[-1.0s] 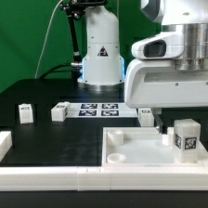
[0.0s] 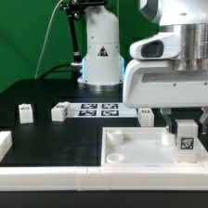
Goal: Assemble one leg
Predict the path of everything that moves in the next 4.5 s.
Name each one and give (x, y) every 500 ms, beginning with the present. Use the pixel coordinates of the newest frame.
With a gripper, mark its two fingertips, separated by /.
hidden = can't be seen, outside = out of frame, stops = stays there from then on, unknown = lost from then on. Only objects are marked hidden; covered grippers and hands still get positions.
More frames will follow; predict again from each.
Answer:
white table leg with markers: (186, 141) (185, 141) (186, 141) (186, 141) (186, 141) (186, 141) (186, 141) (187, 141) (177, 140) (166, 140)
white square tabletop: (152, 150) (153, 150) (153, 150) (153, 150) (153, 150) (153, 150) (153, 150) (153, 150) (145, 148) (136, 147)
gripper: (176, 133)/(195, 133) (177, 132)/(193, 135) (178, 131)/(191, 135) (170, 129)/(206, 137) (170, 132)/outside (170, 135)/(206, 132) (174, 135)/(196, 133) (177, 134)/(194, 134) (172, 132)/(190, 135) (156, 130)/(171, 135)

